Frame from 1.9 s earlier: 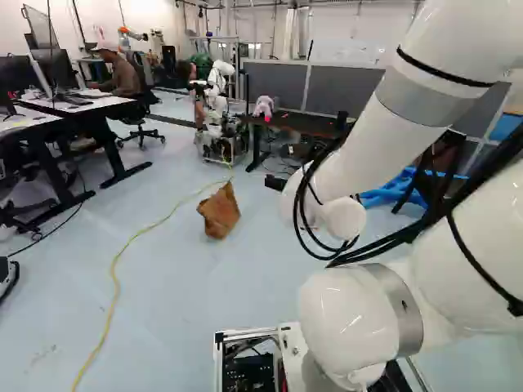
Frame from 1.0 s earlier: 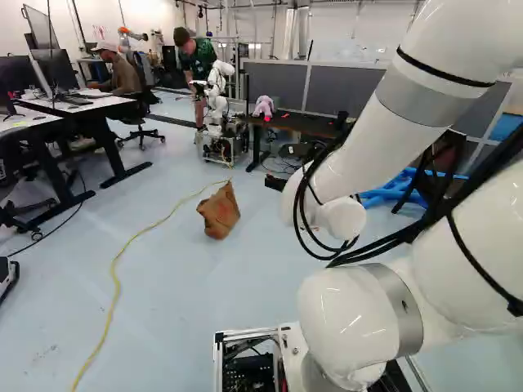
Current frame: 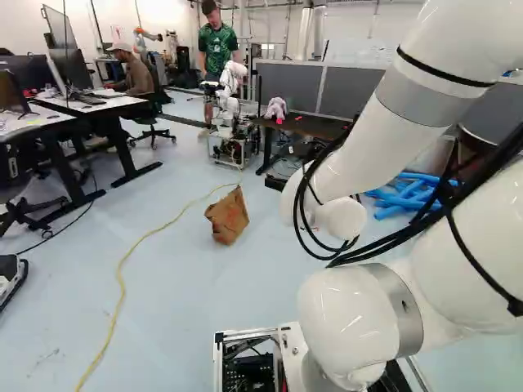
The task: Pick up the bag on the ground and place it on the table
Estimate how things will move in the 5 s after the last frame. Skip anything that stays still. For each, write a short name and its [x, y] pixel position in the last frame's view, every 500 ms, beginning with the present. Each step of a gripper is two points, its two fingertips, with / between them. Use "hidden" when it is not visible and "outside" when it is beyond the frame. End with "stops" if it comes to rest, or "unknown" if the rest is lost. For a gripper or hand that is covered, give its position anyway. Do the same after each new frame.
brown paper bag: [229, 217] [233, 225] [238, 233] [246, 243] [256, 255] [258, 266] stops
robot's right gripper: [270, 176]/[306, 175] [270, 176]/[306, 175] [270, 176]/[306, 175] [270, 176]/[306, 175] [270, 176]/[306, 175] [270, 175]/[305, 173] [266, 172]/[300, 171] [259, 177]/[291, 175] [255, 187]/[285, 186] [256, 196]/[285, 197] [253, 204]/[281, 206]

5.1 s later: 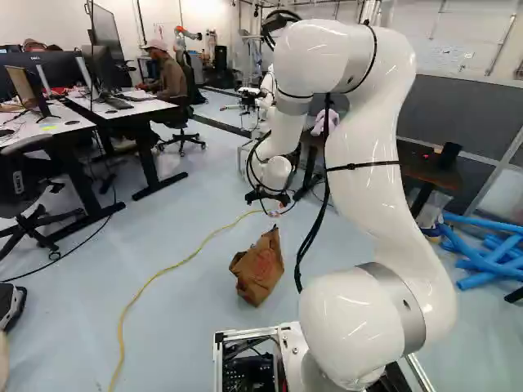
robot's right gripper: [252, 205]/[279, 207] [247, 212]/[273, 215] [241, 217]/[267, 222] [240, 224]/[264, 233] [240, 228]/[261, 243] [241, 233]/[260, 248] [241, 237]/[259, 253] [241, 242]/[259, 258] [241, 246]/[258, 262] [241, 248]/[258, 264] [244, 253]/[253, 262]

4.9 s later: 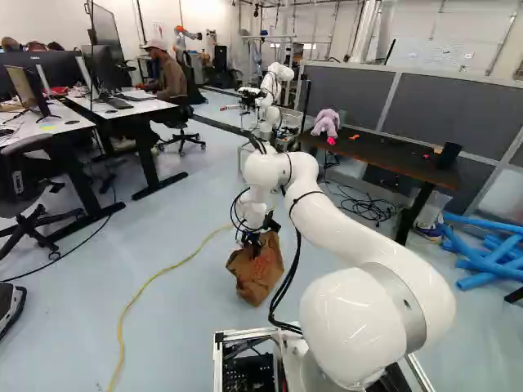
brown paper bag: [257, 268] [254, 265] [253, 262] [252, 261] [254, 262] [259, 264] [264, 265] [267, 266] [268, 264] [268, 260] [268, 259]
robot's right gripper: [243, 251]/[255, 263] [248, 257]/[249, 258] [248, 257]/[249, 258] [249, 256]/[250, 257] [252, 257]/[253, 258] [256, 258]/[257, 259] [261, 259]/[262, 260] [265, 260]/[267, 261] [268, 256]/[270, 256] [269, 250]/[270, 251] [269, 247]/[271, 247]

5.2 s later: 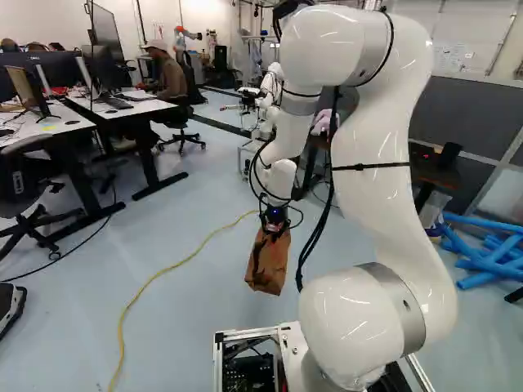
brown paper bag: [268, 259] [268, 258] [268, 254] [267, 250] [268, 241] [270, 228] [273, 216] [278, 206] [281, 199] [287, 195] [293, 190]
robot's right gripper: [269, 246]/[271, 247] [270, 243]/[272, 244] [270, 239]/[272, 239] [270, 233]/[272, 234] [271, 224]/[273, 225] [273, 212]/[276, 213] [277, 204]/[280, 204] [282, 195]/[284, 195] [286, 186]/[288, 187] [291, 180]/[293, 180] [297, 173]/[299, 173]

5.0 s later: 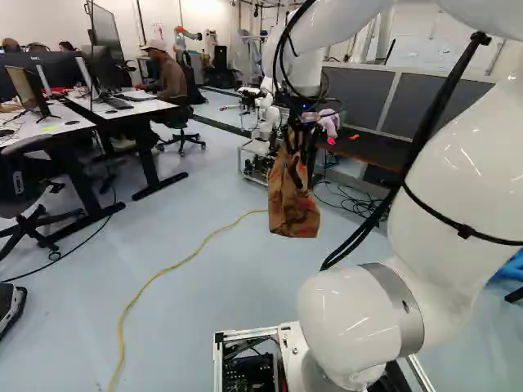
brown paper bag: [293, 190] [297, 187] [301, 185] stops
robot's right gripper: [297, 173]/[299, 173] [302, 164]/[305, 164] [306, 156]/[309, 156] stops

